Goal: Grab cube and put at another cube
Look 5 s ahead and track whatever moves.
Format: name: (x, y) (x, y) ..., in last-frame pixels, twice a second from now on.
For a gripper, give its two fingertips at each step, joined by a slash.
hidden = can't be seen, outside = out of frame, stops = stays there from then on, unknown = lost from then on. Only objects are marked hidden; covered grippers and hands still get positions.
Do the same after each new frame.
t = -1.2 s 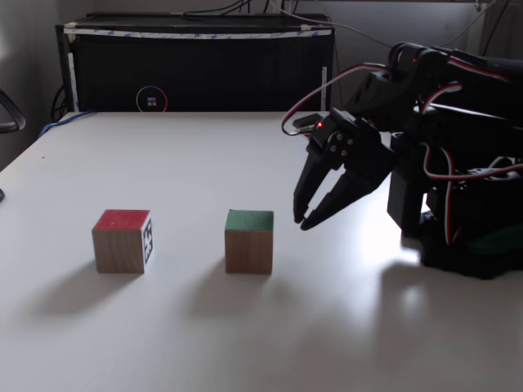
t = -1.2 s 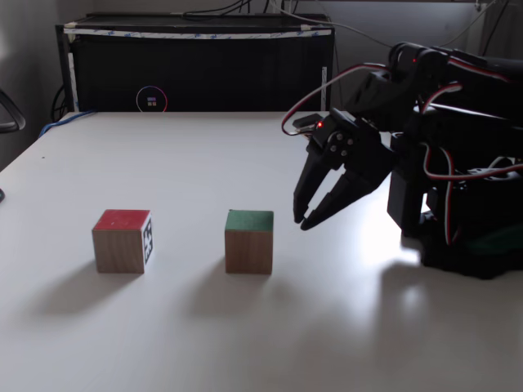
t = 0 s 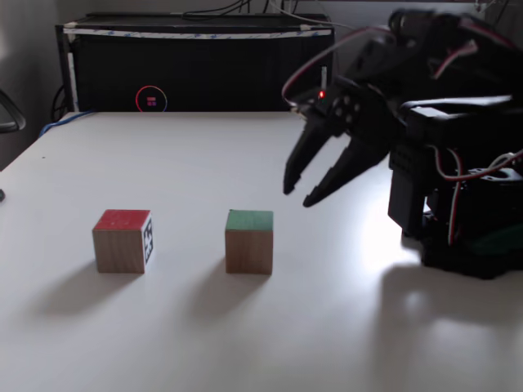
wooden cube with green top: (249, 242) (249, 242) (249, 242) (249, 242) (247, 239) (242, 234) (215, 177) (168, 172) (142, 179) (128, 185) (124, 187)
gripper: (303, 208)/(290, 200) (298, 182)/(240, 162) (303, 202)/(239, 202) (292, 220)/(228, 224) (285, 246)/(223, 253) (269, 245)/(229, 246) (240, 191)/(196, 185) (197, 187)/(152, 179) (167, 187)/(126, 178) (154, 197)/(115, 189) (149, 200)/(111, 192)

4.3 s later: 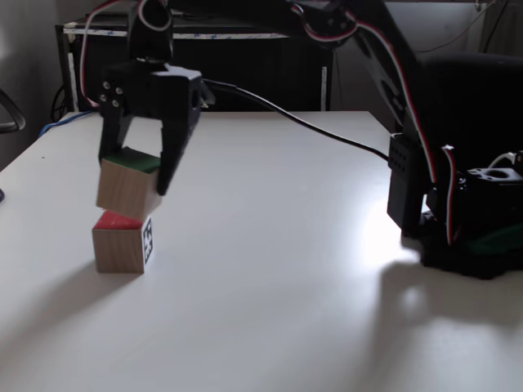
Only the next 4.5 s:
wooden cube with green top: (130, 184) (126, 186) (122, 188) (121, 193) stops
gripper: (158, 195)/(118, 187) (152, 200)/(113, 192) (149, 199)/(111, 190) (149, 199)/(92, 187) (173, 152)/(93, 131) (278, 23)/outside (270, 141)/(221, 86) (280, 203)/(250, 174) (312, 246)/(312, 246) (309, 241)/(309, 241)

